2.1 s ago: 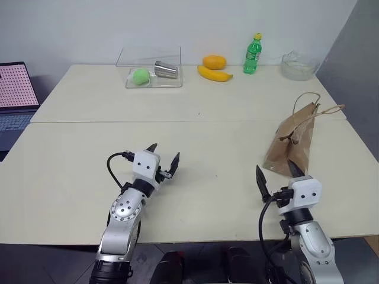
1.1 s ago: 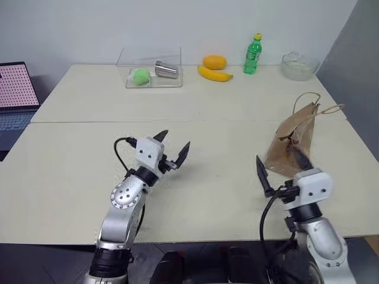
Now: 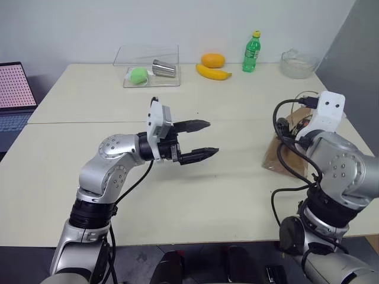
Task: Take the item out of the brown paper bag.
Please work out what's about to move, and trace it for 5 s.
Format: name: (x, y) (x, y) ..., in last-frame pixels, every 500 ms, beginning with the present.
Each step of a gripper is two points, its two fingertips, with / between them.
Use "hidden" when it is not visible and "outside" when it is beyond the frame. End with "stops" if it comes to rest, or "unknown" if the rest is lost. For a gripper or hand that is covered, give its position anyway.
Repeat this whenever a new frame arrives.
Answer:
brown paper bag: (291, 143) (290, 142) (294, 136) (260, 125) (231, 119) (231, 125) (229, 125) (229, 126) (229, 126) (226, 125) (224, 123)
left gripper: (210, 124)/(219, 150) (215, 124)/(223, 150) (217, 123)/(225, 150) (201, 126)/(211, 149) (176, 140)/(194, 156) (171, 142)/(191, 158) (200, 137)/(213, 160) (203, 139)/(216, 163) stops
right gripper: (284, 133)/(308, 121) (293, 129)/(311, 118) (302, 126)/(307, 121) (266, 113)/(269, 109) (232, 109)/(233, 105) (225, 112)/(229, 99) (237, 121)/(248, 98) (231, 130)/(243, 107) (228, 134)/(238, 115) (233, 120)/(236, 117) (230, 117)/(232, 114)

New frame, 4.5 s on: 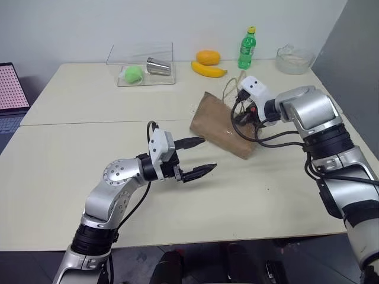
brown paper bag: (226, 125) (224, 123) (211, 117) (192, 121) (189, 121) (192, 120) (197, 119) (198, 119) (196, 119) (196, 121) (198, 130)
left gripper: (205, 140)/(217, 164) (204, 140)/(216, 165) (190, 141)/(204, 163) (166, 137)/(185, 153) (146, 127)/(172, 141) (152, 123)/(178, 139) (154, 114)/(176, 128) (164, 92)/(168, 96) (168, 87)/(168, 89) (175, 105)/(177, 108) (180, 136)/(178, 147)
right gripper: (233, 120)/(236, 117) (230, 117)/(232, 114) (216, 108)/(218, 105) (198, 111)/(199, 107) (194, 112)/(195, 108) (200, 114)/(204, 95) (228, 108)/(245, 87) (220, 153)/(242, 131) (225, 163)/(252, 142) (226, 164)/(253, 144) (224, 174)/(248, 153)

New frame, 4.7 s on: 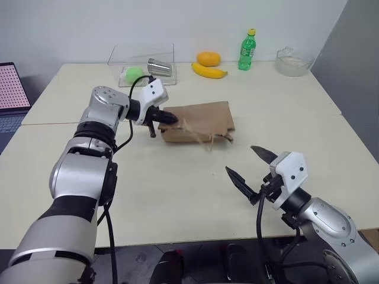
brown paper bag: (197, 122) (198, 134) (199, 142) (200, 142) (200, 142) (200, 142) (201, 140) (202, 138) (205, 138) (207, 134) (208, 135)
left gripper: (176, 118)/(178, 121) (182, 148)/(178, 164) (191, 163)/(185, 186) (198, 157)/(193, 179) (197, 160)/(190, 181) (207, 165)/(202, 176) (213, 159)/(211, 163) (216, 151)/(213, 155) (219, 139)/(216, 143) (216, 91)/(215, 94) (216, 68)/(216, 70)
right gripper: (225, 166)/(250, 146) (224, 180)/(247, 158) (224, 192)/(245, 169) (225, 199)/(246, 176) (227, 200)/(247, 177) (224, 204)/(243, 180) (209, 209)/(225, 183) (204, 203)/(214, 187) (212, 193)/(214, 190) (218, 191)/(220, 188) (221, 191)/(226, 184)

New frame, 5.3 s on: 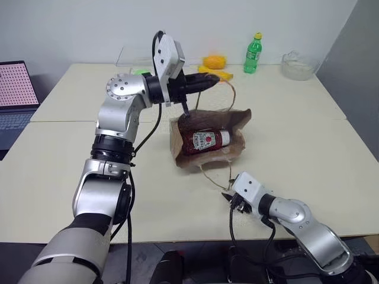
brown paper bag: (209, 138) (209, 140) (209, 140) (208, 142) (207, 143) (205, 144) (203, 149) (194, 155) (195, 154) (220, 135) (218, 130)
red ketchup bottle: (204, 140) (205, 141) (204, 141) (204, 143) (205, 144) (205, 143) (205, 141) (207, 142) (212, 131) (223, 77) (302, 54)
left gripper: (219, 77)/(220, 79) (222, 85)/(223, 88) (223, 86)/(224, 88) (224, 85)/(225, 87) (224, 84)/(225, 86) (222, 84)/(223, 86) (217, 83)/(218, 86) stops
right gripper: (221, 193)/(230, 180) (223, 214)/(234, 182) (213, 174)/(225, 147) (204, 158)/(211, 132) (199, 158)/(202, 133) (200, 155)/(201, 133) (203, 154)/(206, 131) (210, 154)/(213, 131) (221, 144)/(220, 120) (221, 111)/(235, 79) (288, 84)/(309, 58)

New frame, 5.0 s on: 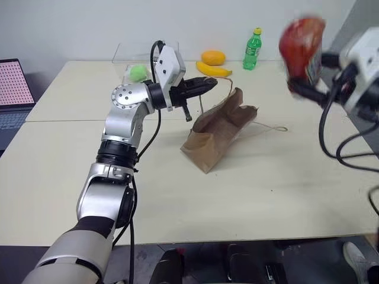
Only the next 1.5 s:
brown paper bag: (218, 130) (214, 130) (214, 130) (208, 130)
red ketchup bottle: (302, 54) (299, 150) (295, 157) (297, 159)
left gripper: (217, 80)/(217, 83) (217, 80)/(217, 83) (216, 80)/(217, 83) (189, 86)/(194, 95)
right gripper: (288, 84)/(309, 58) (301, 162)/(304, 143) (293, 172)/(297, 143) (229, 164)/(249, 139)

